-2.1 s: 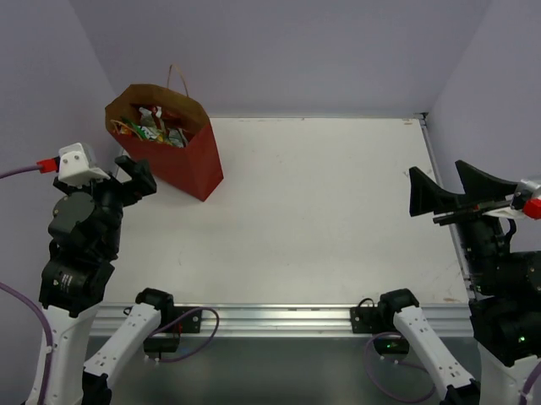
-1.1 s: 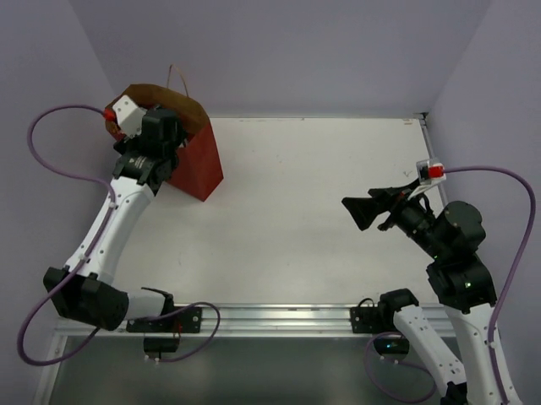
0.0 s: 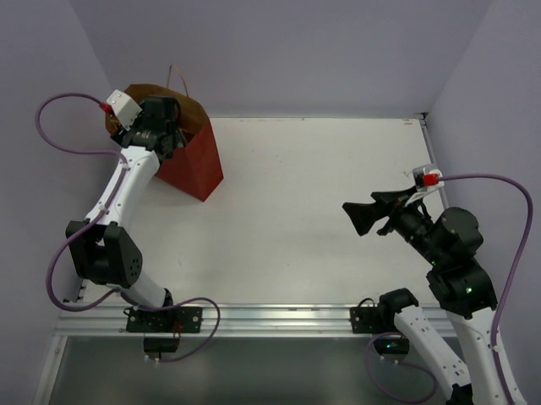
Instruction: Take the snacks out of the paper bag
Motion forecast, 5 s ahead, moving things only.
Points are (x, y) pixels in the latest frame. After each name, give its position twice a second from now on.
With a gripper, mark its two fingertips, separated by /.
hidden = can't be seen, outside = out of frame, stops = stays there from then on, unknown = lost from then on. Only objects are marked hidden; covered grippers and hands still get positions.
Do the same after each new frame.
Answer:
red paper bag: (167, 141) (167, 141) (174, 151) (179, 165) (182, 178) stops
green snack packet: hidden hidden hidden (162, 155) (164, 169) stops
red chip bag: (173, 135) (173, 135) (178, 145) (183, 160) (187, 173) stops
red chip bag: hidden hidden hidden (182, 146) (186, 158) (186, 159) (186, 160) hidden hidden hidden hidden
red-orange chip bag: hidden hidden hidden (153, 162) (155, 175) (153, 174) stops
blue snack packet: hidden hidden hidden (172, 175) (173, 192) (176, 192) stops
robot's left gripper: (133, 150)/(148, 130) (140, 142)/(142, 140) (141, 149)/(141, 149) (145, 176)/(145, 176) (160, 188)/(160, 188) (142, 188)/(162, 183) (118, 159)/(148, 137) (175, 121)/(205, 104) (209, 151)/(234, 140) (217, 132)/(243, 120) (201, 148)/(224, 133)
robot's right gripper: (345, 203)/(371, 193) (346, 203)/(373, 193) (345, 202)/(372, 192) (340, 195)/(367, 186) (320, 189)/(344, 179) (297, 193)/(320, 179) (312, 203)/(336, 187) (323, 205)/(348, 191) (333, 208)/(360, 196) stops

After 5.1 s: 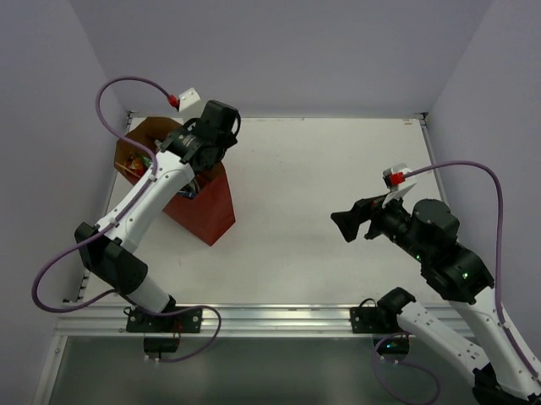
red paper bag: (179, 179) (179, 179) (183, 186) (203, 195) (215, 201) (215, 201) (215, 201) (215, 201) (217, 200) (227, 194) (235, 191)
green snack packet: (164, 171) (164, 171) (173, 171) hidden hidden (211, 183) (211, 183) (211, 183) (211, 183) (225, 180) (238, 179)
red chip bag: (187, 175) (187, 175) (193, 188) (215, 198) (228, 205) (228, 205) (228, 205) (228, 205) (228, 205) (235, 203) (243, 201)
red chip bag: hidden hidden hidden hidden (238, 187) (238, 187) (238, 187) (238, 187) (237, 187) (246, 183) (257, 181)
red-orange chip bag: (150, 173) (150, 173) (160, 175) (185, 182) (200, 186) (200, 186) (200, 186) (200, 186) (201, 186) (214, 178) (226, 173)
blue snack packet: (179, 193) (179, 193) (178, 207) (190, 215) (199, 221) (199, 221) (199, 221) (199, 221) (199, 219) (208, 207) (217, 200)
robot's left gripper: (201, 151)/(221, 138) (201, 150)/(208, 146) (226, 166)/(226, 166) (259, 200)/(269, 199) (237, 169)/(273, 161) (172, 176)/(208, 160) (156, 202)/(187, 187) (162, 190)/(174, 184) (176, 181)/(176, 181) (193, 162)/(193, 162) (206, 158)/(206, 158)
robot's right gripper: (334, 213)/(361, 201) (338, 217)/(366, 204) (339, 218)/(367, 204) (337, 218)/(365, 204) (338, 216)/(366, 203) (336, 217)/(363, 203) (335, 219)/(362, 204) (335, 221)/(362, 205) (328, 214)/(353, 198) (278, 160)/(304, 147) (229, 148)/(256, 152)

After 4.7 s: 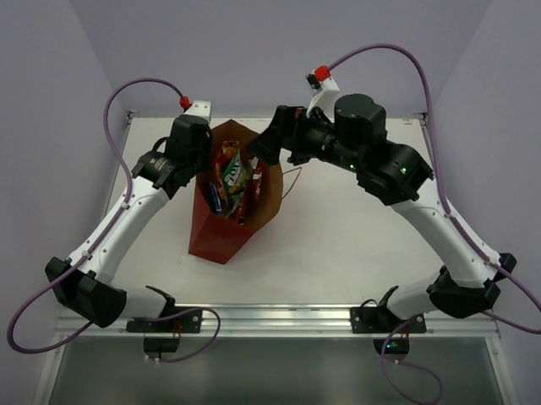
green snack packet: (236, 177) (240, 181) (243, 188) (242, 186) (243, 179) (265, 138) (332, 103) (301, 128) (302, 138) (308, 146) (309, 147)
robot's left gripper: (201, 157)/(201, 157) (208, 158)/(208, 158) (208, 157)/(208, 157) (209, 158)/(209, 158) (210, 158)/(210, 158) (209, 160)/(209, 160) (209, 160)/(209, 160) (209, 161)/(209, 161) stops
robot's right gripper: (249, 146)/(277, 142) (224, 162)/(248, 169) (229, 163)/(248, 171) (234, 161)/(248, 168) (239, 167)/(239, 167) (263, 123)/(263, 123) (335, 98)/(335, 98) (302, 116)/(302, 116) (313, 139)/(319, 145) (324, 118)/(347, 125) (255, 149)/(280, 148)

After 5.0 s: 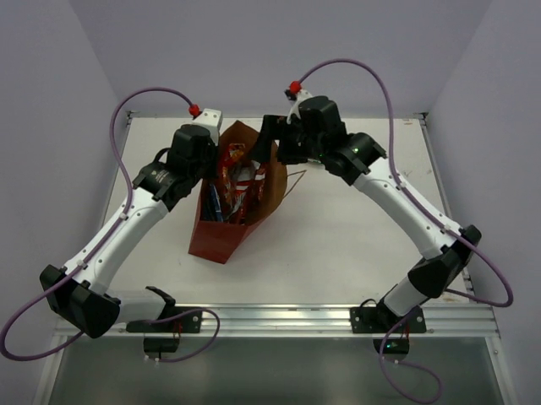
red chip bag: (241, 194) (242, 195) (243, 196) (244, 197) (245, 195) (246, 185) (244, 158) (297, 107) (372, 131) (350, 114) (356, 144)
robot's left gripper: (212, 163)/(212, 163) (213, 163)/(213, 163) (213, 161)/(213, 161) (214, 163)/(214, 163) (213, 163)/(213, 163) (212, 170)/(212, 170) (208, 170)/(208, 170) stops
robot's right gripper: (251, 153)/(276, 152) (237, 186)/(261, 188) (239, 197)/(258, 200) (237, 201)/(253, 204) (243, 199)/(243, 199) (241, 181)/(241, 181) (238, 146)/(238, 146) (302, 67)/(302, 67) (387, 91)/(387, 91) (363, 86)/(363, 86) (372, 146)/(372, 146)

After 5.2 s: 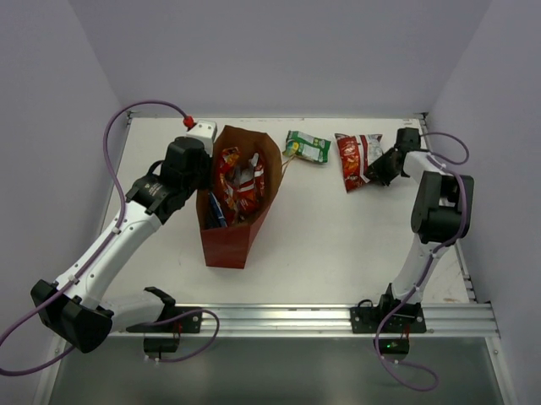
red chip bag: (249, 185) (250, 185) (251, 185) (252, 186) (252, 187) (251, 187) (253, 187) (255, 186) (254, 186) (253, 175) (259, 137)
red-orange chip bag: (227, 182) (227, 182) (229, 182) (231, 182) hidden hidden (234, 182) (236, 184) (236, 184) (237, 187) (241, 193)
blue snack packet: (216, 210) (217, 210) (220, 210) (222, 210) (222, 211) (222, 211) (224, 210) (227, 210) (227, 211) (227, 213) (226, 216)
robot's right gripper: (367, 170)/(373, 176) (361, 129)/(384, 142) (269, 150)/(291, 141) (214, 197)/(230, 187) (211, 210)/(224, 201) (216, 217)/(230, 209) (230, 192)/(247, 187) (247, 173)/(269, 172) (253, 175)/(275, 174) (254, 174)/(254, 174) (250, 117)/(250, 117)

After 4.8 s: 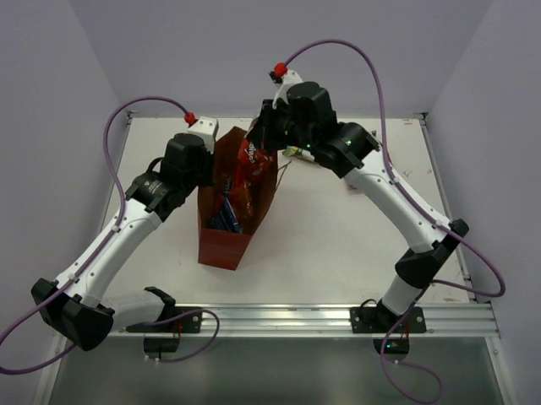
red chip bag: (254, 154) (267, 103) (355, 139) (305, 187) (305, 189) (312, 197) stops
blue snack packet: (226, 217) (226, 214) (224, 214) (216, 212) (216, 212) (214, 211) (214, 211) (218, 212) (218, 212) (219, 216) (223, 228)
robot's left gripper: (209, 169)/(209, 169) (207, 166)/(207, 166) (202, 165)/(202, 165) (193, 161)/(193, 161) (196, 161)/(196, 161) (200, 162)/(200, 162) stops
robot's right gripper: (249, 136)/(249, 136) (276, 81)/(276, 81) (362, 119)/(362, 119) (303, 164)/(303, 164) (314, 189)/(333, 195) (306, 117)/(339, 121) (241, 155)/(269, 151) (228, 177)/(255, 173) (238, 190)/(262, 188) (247, 186)/(247, 186) (240, 166)/(240, 166)

